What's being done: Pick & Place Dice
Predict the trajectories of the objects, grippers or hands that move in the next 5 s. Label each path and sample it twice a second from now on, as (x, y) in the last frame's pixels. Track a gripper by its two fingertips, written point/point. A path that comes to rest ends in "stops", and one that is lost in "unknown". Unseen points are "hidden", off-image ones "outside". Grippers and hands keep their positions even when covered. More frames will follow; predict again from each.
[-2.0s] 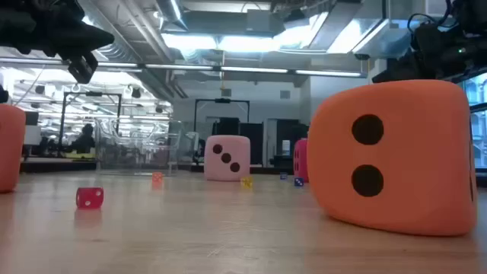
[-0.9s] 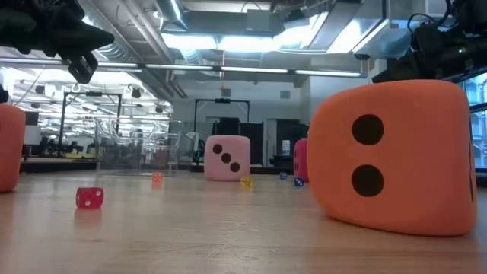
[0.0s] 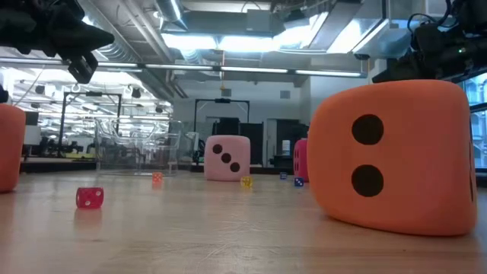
robot's left gripper: (112, 41)/(112, 41) (113, 42)/(113, 42) (124, 22)/(124, 22) (123, 3)/(123, 2) (127, 12)/(127, 11) outside outside (146, 1)/outside (146, 4)/outside (145, 7)/(146, 1) (145, 9)/(146, 3)
robot's right gripper: (371, 81)/(372, 87) (371, 81)/(372, 86) (371, 81)/(372, 84) (374, 25)/(373, 36) outside outside outside (329, 41)/(330, 52) (326, 81)/(323, 88) (334, 110)/(321, 106) (329, 141)/(318, 131)

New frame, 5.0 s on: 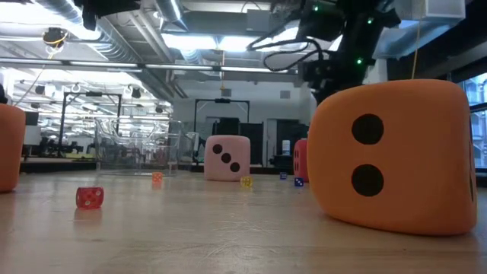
large hot pink foam die: (317, 161) (317, 161) (314, 158) (314, 158) (311, 148) (286, 106) (242, 63) (222, 53) (221, 36) (212, 16) (205, 6)
robot's left gripper: (145, 9)/(146, 3) (145, 7)/(146, 1) (146, 7)/(146, 0) (146, 7)/outside (146, 6)/outside (146, 6)/outside outside (149, 6)/outside (171, 27)/(169, 20) (180, 5)/outside outside
robot's right gripper: (329, 141)/(318, 131) (318, 156)/(309, 142) (310, 163)/(305, 152) (312, 163)/(309, 155) (309, 145)/(308, 139) (281, 90)/(284, 90) (239, 38)/(243, 40) (223, 28)/(226, 31) (231, 12)/(233, 19) outside outside

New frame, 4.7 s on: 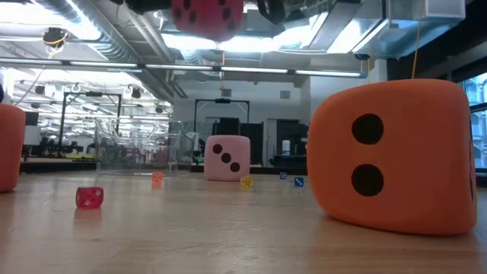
large hot pink foam die: (207, 8) (204, 5) (203, 2) (202, 0) (202, 0) (202, 0) (206, 0) (214, 0) (218, 0) (219, 4) (243, 52)
robot's right gripper: outside/(222, 0) outside outside outside outside outside outside outside outside outside (196, 2)/(196, 3)

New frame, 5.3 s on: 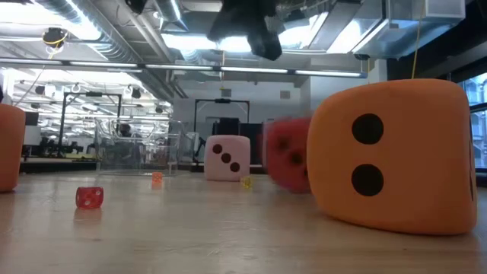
large hot pink foam die: (300, 155) (318, 154) (317, 160) (321, 160) stops
robot's left gripper: outside outside (186, 12)/(186, 12) (213, 56)/(212, 55) (228, 93)/(221, 98) (237, 117)/(230, 129) (234, 134)/(228, 148) (229, 150)/(220, 165) (226, 162)/(223, 167) (232, 149)/(230, 153) (230, 134)/(229, 136)
robot's right gripper: (211, 37)/(211, 37) (219, 53)/(219, 53) (255, 43)/(255, 43) (308, 32)/(320, 39) (330, 33)/(343, 38) (345, 33)/(355, 35) (358, 44)/(365, 46) (361, 61)/(368, 65) (358, 59)/(366, 63) (351, 57)/(359, 61) (349, 57)/(358, 60)

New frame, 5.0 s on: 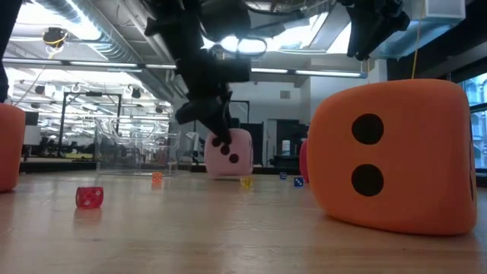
large light pink foam die: (229, 152) (233, 125) (215, 97) (189, 100) (170, 111) (163, 129) (152, 140) (148, 143) (146, 148) (144, 154) (144, 155)
robot's left gripper: (230, 134)/(229, 136) (231, 104)/(231, 104) (211, 72)/(211, 72) (187, 84)/(187, 84) (171, 94)/(171, 94) (169, 111)/(169, 111) (158, 122)/(158, 122) (153, 122)/(153, 122) (155, 134)/(155, 134) (154, 137)/(154, 138) (149, 123)/(158, 130)

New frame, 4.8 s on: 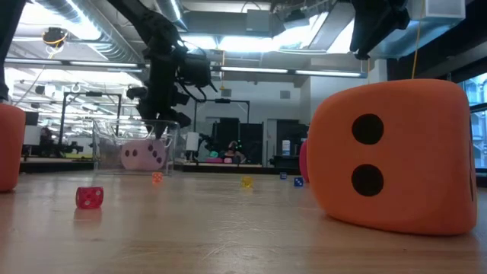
small orange die: (157, 177) (157, 177) (157, 177) (157, 177) (157, 177) (157, 177) (157, 177) (157, 177) (112, 177) hidden hidden
robot's left gripper: (150, 132)/(156, 136) (162, 106)/(171, 107) (174, 57)/(172, 48) (170, 101)/(157, 101) (159, 126)/(138, 127) (157, 146)/(141, 148) (161, 160)/(148, 162) (163, 164)/(151, 166) (161, 179)/(147, 182) stops
robot's right gripper: (352, 51)/(359, 57) (350, 51)/(355, 55) (350, 51)/(355, 55) (343, 48)/(351, 54) (341, 44)/(349, 51) (334, 41)/(343, 49) (330, 38)/(339, 47) stops

